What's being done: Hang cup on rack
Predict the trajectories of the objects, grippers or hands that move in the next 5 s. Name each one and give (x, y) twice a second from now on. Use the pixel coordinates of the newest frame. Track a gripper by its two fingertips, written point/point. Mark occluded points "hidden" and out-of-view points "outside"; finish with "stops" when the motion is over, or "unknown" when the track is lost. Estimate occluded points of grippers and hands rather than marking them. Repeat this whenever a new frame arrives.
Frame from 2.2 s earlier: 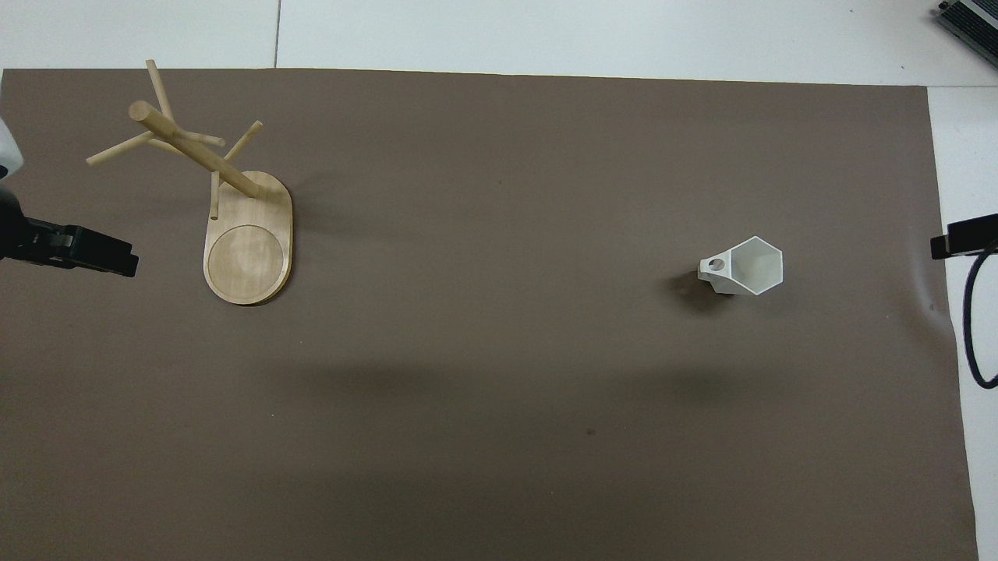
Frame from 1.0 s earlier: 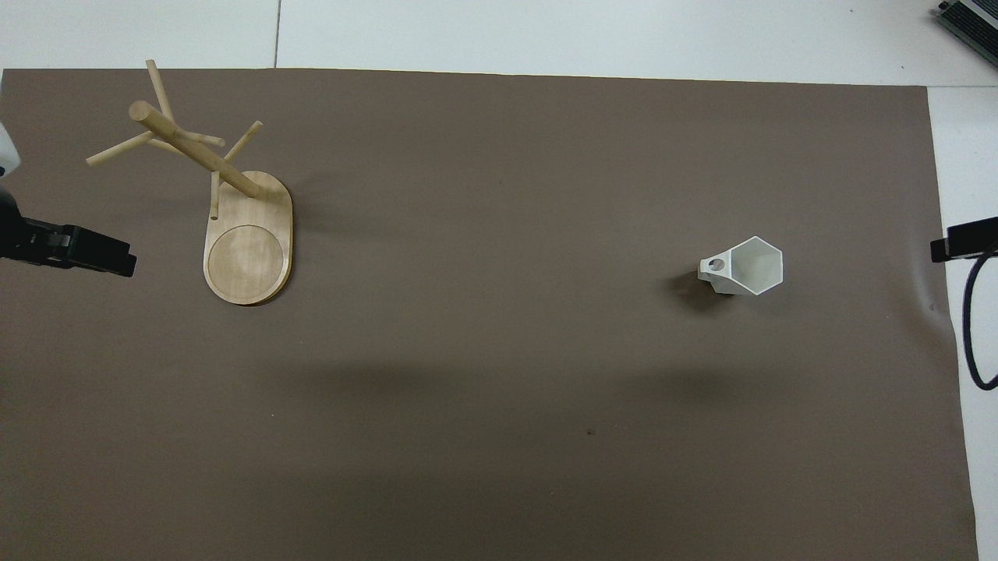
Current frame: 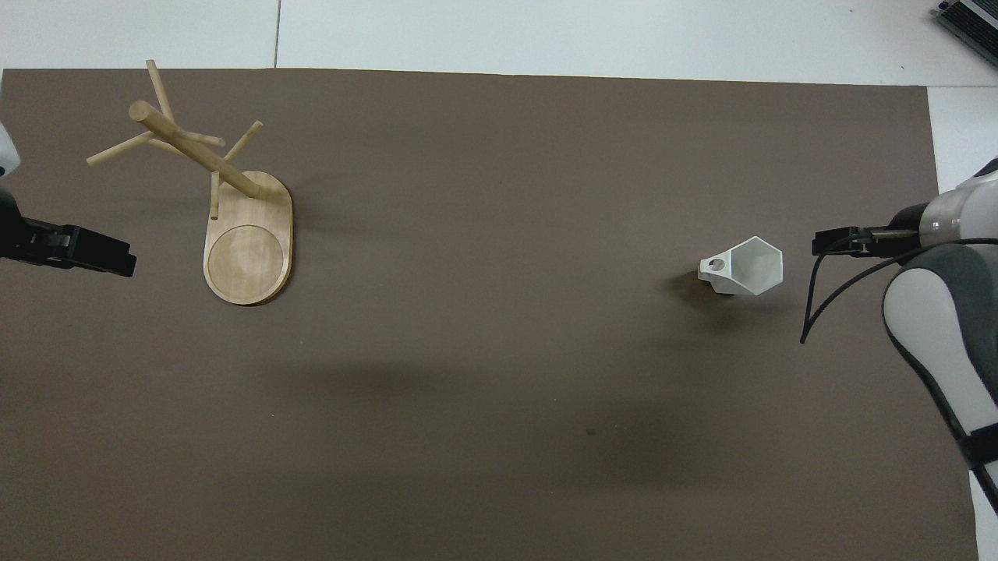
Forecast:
white hexagonal cup: (744, 266) (744, 266) (744, 266) (744, 266) (752, 266) (788, 252) (829, 233) (724, 220) (577, 218) (463, 220) (418, 238)
robot's left gripper: (126, 267)/(41, 258) (126, 267)/(41, 258) (126, 267)/(41, 258) (126, 267)/(41, 258) (126, 267)/(41, 258) (126, 268)/(41, 258) (149, 275)/(69, 257) (201, 279)/(146, 239) (240, 317)/(213, 252) (292, 331)/(277, 259) (364, 324)/(349, 253)
robot's right gripper: (880, 249)/(816, 247) (830, 252)/(773, 247) (816, 264)/(759, 260) (798, 266)/(767, 264) (783, 266)/(777, 266) (830, 250)/(828, 250) (868, 230)/(866, 229) (759, 225)/(757, 225) (604, 216)/(602, 216) (491, 218)/(489, 218) (454, 254)/(452, 254)

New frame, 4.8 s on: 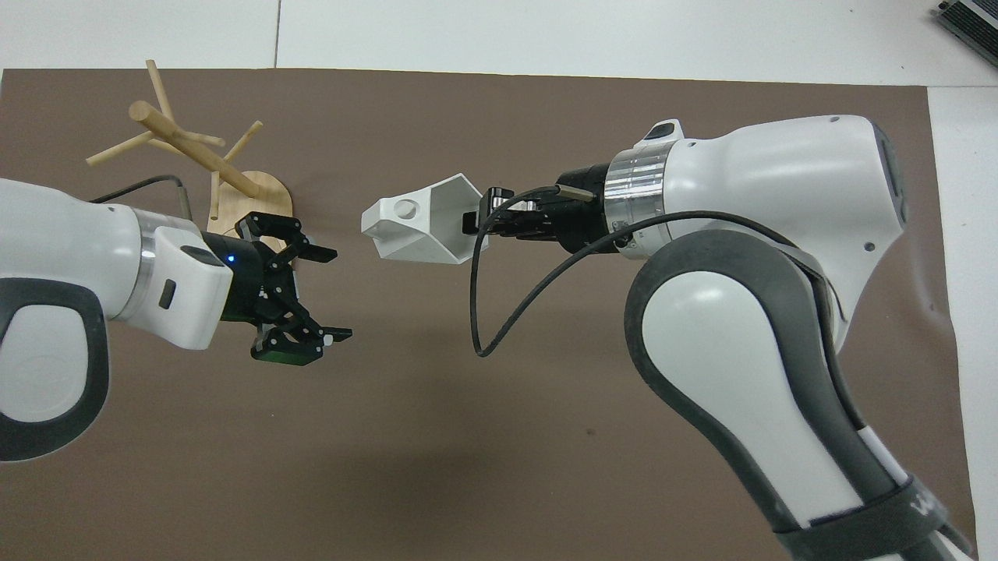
white hexagonal cup: (426, 221) (410, 257) (415, 254) (410, 257) (415, 254) (415, 254) (415, 249) (408, 232) (375, 222) (297, 199) (288, 189)
robot's left gripper: (340, 330)/(326, 259) (359, 319)/(344, 249) (369, 320)/(354, 250) (377, 309)/(361, 237) (397, 313)/(380, 244) (399, 300)/(385, 247) (400, 298)/(386, 244) (395, 287)/(377, 238) (366, 278)/(345, 233) (295, 255)/(263, 220) (294, 243)/(253, 224)
robot's right gripper: (465, 228)/(463, 228) (453, 260)/(451, 260) (456, 258)/(454, 258) (452, 261)/(450, 260) (455, 258)/(453, 257) (456, 257)/(454, 256) (458, 255)/(455, 254) (486, 252)/(445, 238) (577, 216)/(526, 190) (776, 192)/(713, 181) (945, 184)/(866, 184)

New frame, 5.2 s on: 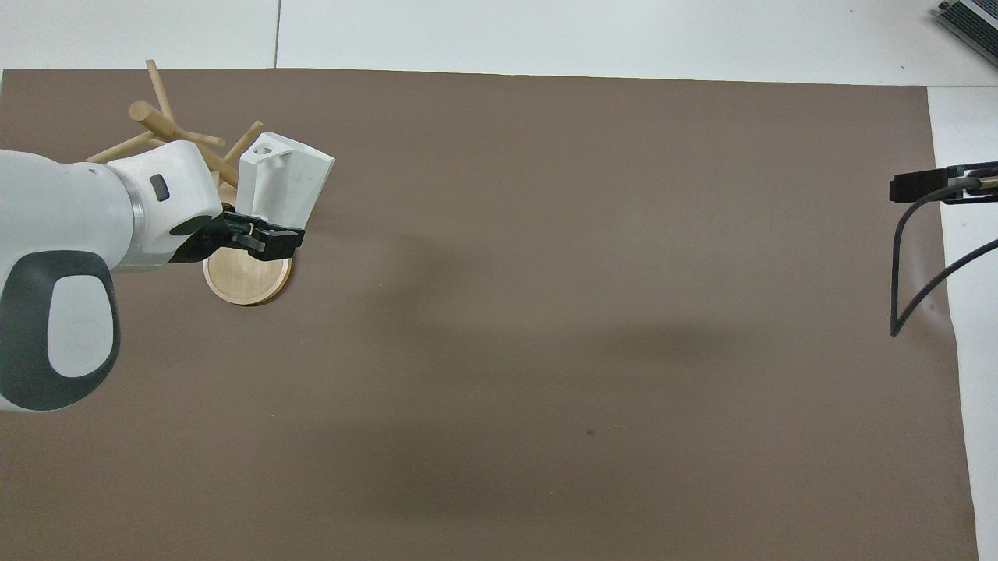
white hexagonal cup: (284, 185) (279, 176) (254, 168) (234, 166) (219, 163) (223, 138) (223, 151) stops
robot's left gripper: (296, 238)/(254, 221) (299, 221)/(258, 211) (278, 212)/(237, 207) (262, 208)/(222, 208) (248, 210)/(208, 215) (244, 215)/(186, 222) (184, 258)/(114, 254) (120, 261)/(34, 249) (116, 249)/(30, 237) (136, 263)/(49, 246) (128, 274)/(40, 257)
robot's right gripper: (987, 184)/(898, 189) outside/(918, 215) outside/(921, 252) outside/(928, 263) outside/(927, 264) (991, 269)/(902, 270) stops

